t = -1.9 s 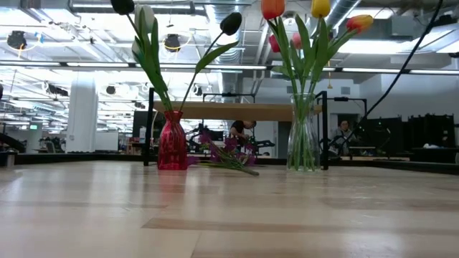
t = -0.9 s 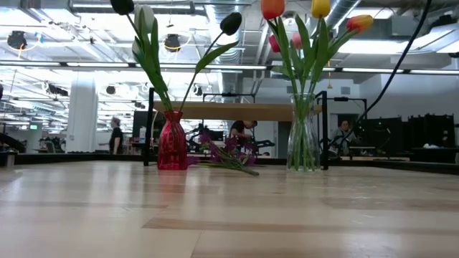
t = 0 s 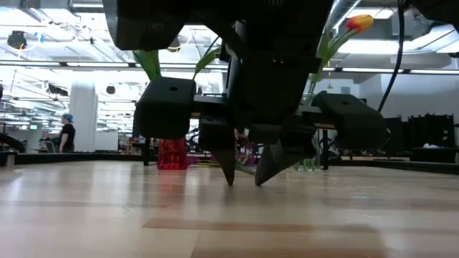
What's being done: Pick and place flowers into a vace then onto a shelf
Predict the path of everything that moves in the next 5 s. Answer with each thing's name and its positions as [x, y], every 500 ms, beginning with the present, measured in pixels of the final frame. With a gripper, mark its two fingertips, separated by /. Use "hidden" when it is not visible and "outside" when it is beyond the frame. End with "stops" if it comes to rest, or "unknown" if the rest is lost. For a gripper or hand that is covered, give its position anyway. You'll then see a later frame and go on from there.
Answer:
robot's right gripper: [234, 189]/[257, 190] [231, 184]/[253, 185] [221, 175]/[262, 176] [216, 172]/[253, 167] [213, 159]/[248, 159] [212, 146]/[249, 147] [205, 180]/[241, 179] [218, 174]/[247, 178] [208, 179]/[236, 176] [217, 182]/[245, 180] [248, 184]/[275, 182]

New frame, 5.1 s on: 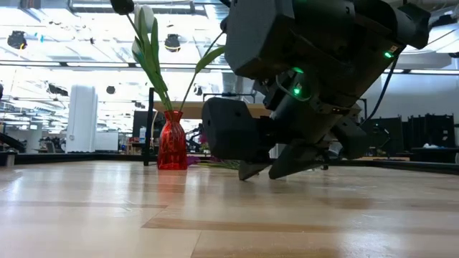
purple flower bunch: [224, 156] [224, 156] [224, 156] [224, 156] [225, 156] [225, 156] [224, 158] [223, 160] [226, 166] [231, 175] [221, 177]
robot's right gripper: [247, 184]/[274, 182] [246, 179]/[271, 177] [243, 177]/[267, 175] [241, 178]/[264, 176] [250, 178]/[255, 178] [256, 182]/[257, 182] [261, 183]/[261, 183] [269, 188]/[269, 188] [316, 204]/[317, 204] [407, 217]/[407, 217] [374, 136]/[374, 136]

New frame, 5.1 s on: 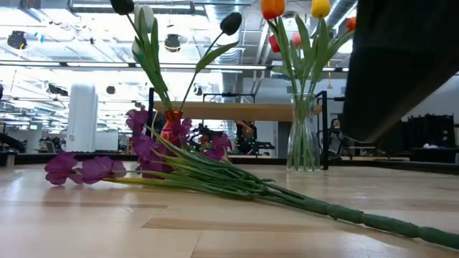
purple flower bunch: [219, 177] [219, 177] [220, 176] [220, 176] [220, 176] [218, 176] [207, 175] [186, 169] hidden hidden hidden
robot's right gripper: [363, 122]/[363, 122] [334, 133]/[346, 138] outside [306, 253]/[322, 246] [282, 151]/[308, 149] outside/[356, 244] [357, 252]/[358, 251] [316, 152]/[316, 152] outside outside outside

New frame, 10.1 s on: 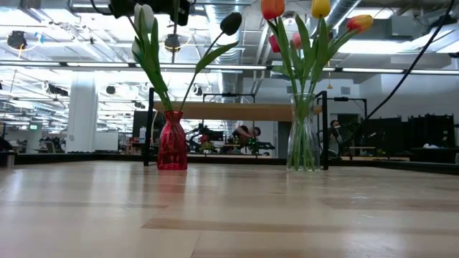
purple flower bunch: [176, 9] [182, 16] [182, 19] [184, 26] [186, 34] [188, 40] [189, 44] [191, 47] [191, 52] [190, 57] [189, 61]
robot's left gripper: outside [186, 11]/[186, 11] [185, 16]/[185, 16] [189, 30]/[189, 30] [189, 37]/[189, 37] [189, 45]/[189, 45] [189, 43]/[189, 43] [193, 52]/[190, 50] [195, 54]/[190, 50] [194, 58]/[186, 52] [186, 71]/[179, 64]

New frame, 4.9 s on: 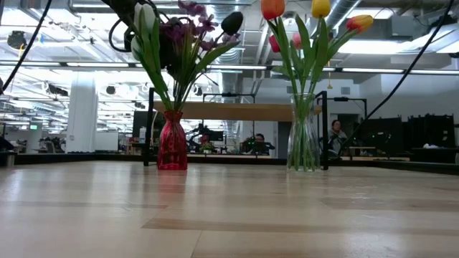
robot's left gripper: [189, 67]/[181, 60] [177, 82]/[170, 75] [166, 69]/[160, 64] [157, 68]/[155, 66] outside outside outside outside outside outside [111, 14]/[103, 5]

